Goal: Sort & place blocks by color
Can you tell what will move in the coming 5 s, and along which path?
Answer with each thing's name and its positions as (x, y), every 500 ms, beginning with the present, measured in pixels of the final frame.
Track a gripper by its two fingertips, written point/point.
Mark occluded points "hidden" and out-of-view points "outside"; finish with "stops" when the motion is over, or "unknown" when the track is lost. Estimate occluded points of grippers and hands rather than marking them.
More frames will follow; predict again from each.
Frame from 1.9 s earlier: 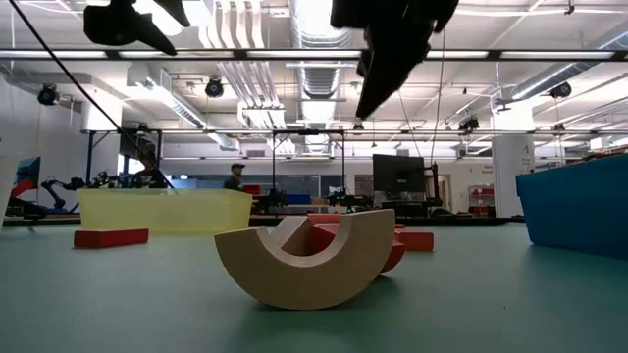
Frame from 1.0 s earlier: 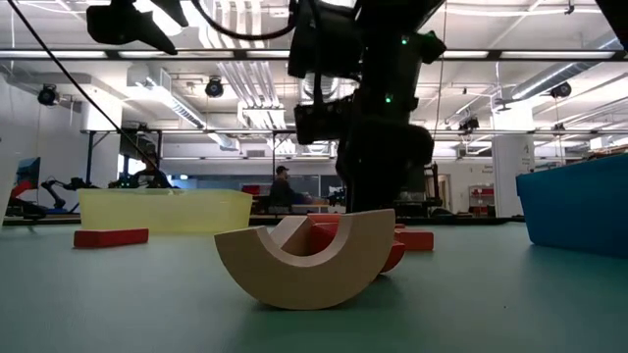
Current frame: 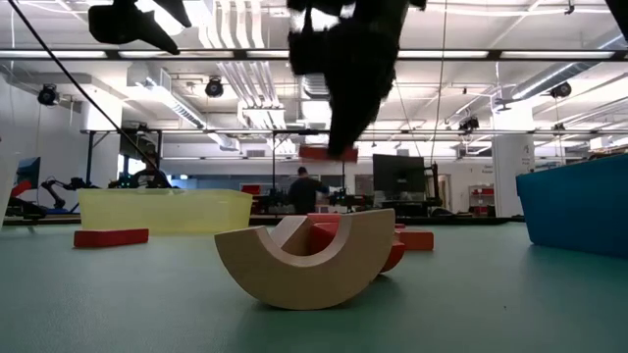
orange rectangular block: (329, 154) (394, 33) hidden hidden hidden hidden hidden hidden hidden hidden hidden
robot's left gripper: (176, 50)/(187, 26) (177, 51)/(188, 28) (178, 51)/(188, 29) (177, 52)/(188, 29) (177, 53)/(188, 31) (177, 61)/(188, 39) (180, 71)/(193, 52) (179, 71)/(195, 49) (212, 37)/(228, 5) (253, 25)/outside (289, 72)/(304, 47)
robot's right gripper: (331, 146)/(332, 150) (397, 26)/(396, 39) outside outside outside outside outside outside outside (582, 28)/(561, 46) outside

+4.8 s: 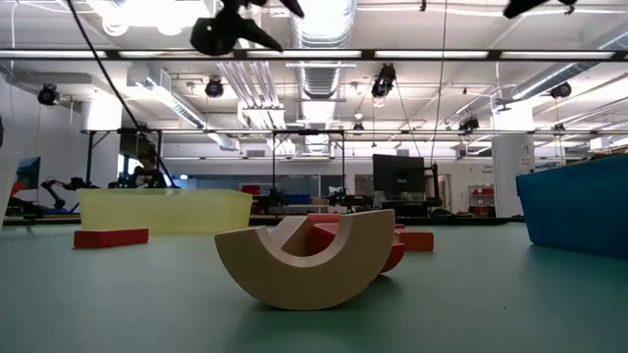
small natural wood block: hidden hidden hidden hidden hidden hidden (308, 204) (281, 181) (233, 160) (182, 169) (155, 179)
robot's left gripper: (279, 48)/(297, 19) (311, 105)/(313, 91) (322, 187)/(328, 185) (320, 203)/(328, 203) (318, 213)/(326, 213) (317, 224)/(322, 225) (315, 220)/(320, 220) (295, 161)/(301, 158) (223, 157)/(232, 156) (178, 169)/(189, 169) (150, 188)/(162, 188)
robot's right gripper: outside/(497, 11) outside outside outside stops

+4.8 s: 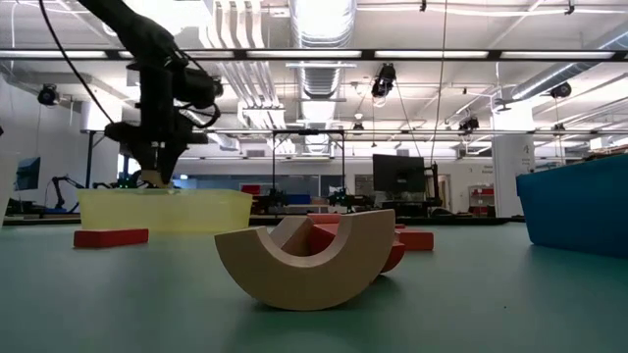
robot's left gripper: (152, 178)/(164, 179) (141, 202)/(154, 203) (139, 210)/(151, 211) (137, 210)/(150, 212) (139, 209)/(152, 211) (139, 210)/(155, 212) (145, 203)/(167, 204) (169, 148)/(190, 141) (199, 86)/(216, 69) (241, 40)/(251, 12) (255, 8)/outside
robot's right gripper: outside outside outside outside outside outside outside (446, 10)/(449, 13) (407, 11)/(410, 15) (385, 50)/(388, 54) (370, 128)/(374, 131)

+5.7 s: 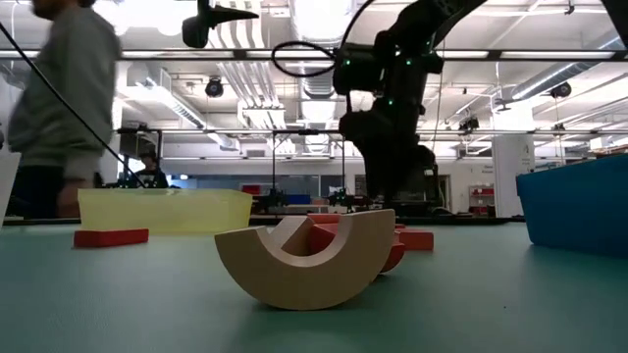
red rectangular block: (373, 230) (373, 230) (368, 210) (360, 112) hidden hidden hidden hidden hidden hidden hidden
robot's left gripper: (255, 11)/outside (255, 12)/outside (255, 16)/outside (255, 20)/outside outside outside outside outside outside outside outside
robot's right gripper: (368, 194)/(382, 198) (374, 226)/(388, 227) (377, 224)/(385, 225) (361, 103)/(368, 111) outside outside outside outside outside stops

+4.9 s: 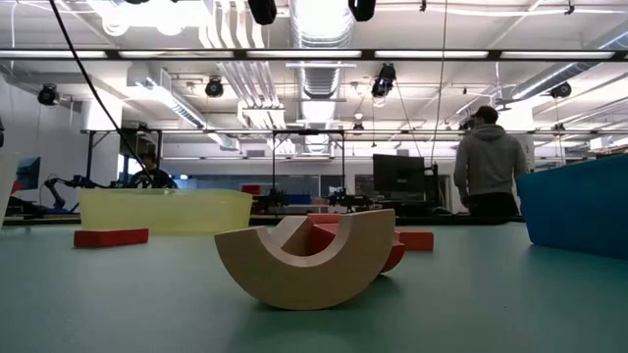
red rectangular block: hidden hidden hidden (178, 9) (65, 17) (1, 36) hidden hidden hidden hidden hidden
robot's left gripper: outside outside (278, 11)/outside (191, 8)/outside (7, 19)/(33, 6) outside outside outside outside outside outside

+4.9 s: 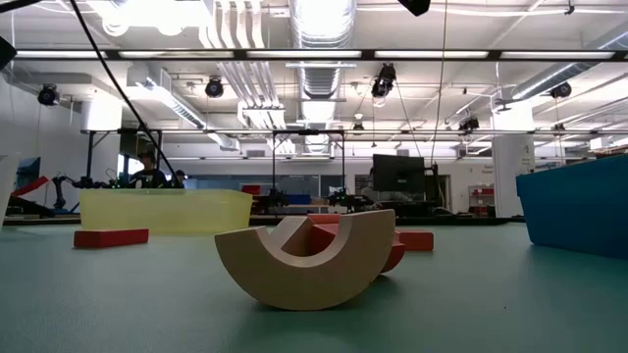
robot's left gripper: outside outside outside (78, 65)/(101, 36) (137, 166)/(155, 154) (117, 220)/(135, 220) (108, 208)/(127, 207) (122, 213)/(141, 213) (116, 222)/(135, 223) (118, 223)/(141, 223) (107, 236)/(128, 236)
robot's right gripper: outside outside outside outside/(376, 4) stops

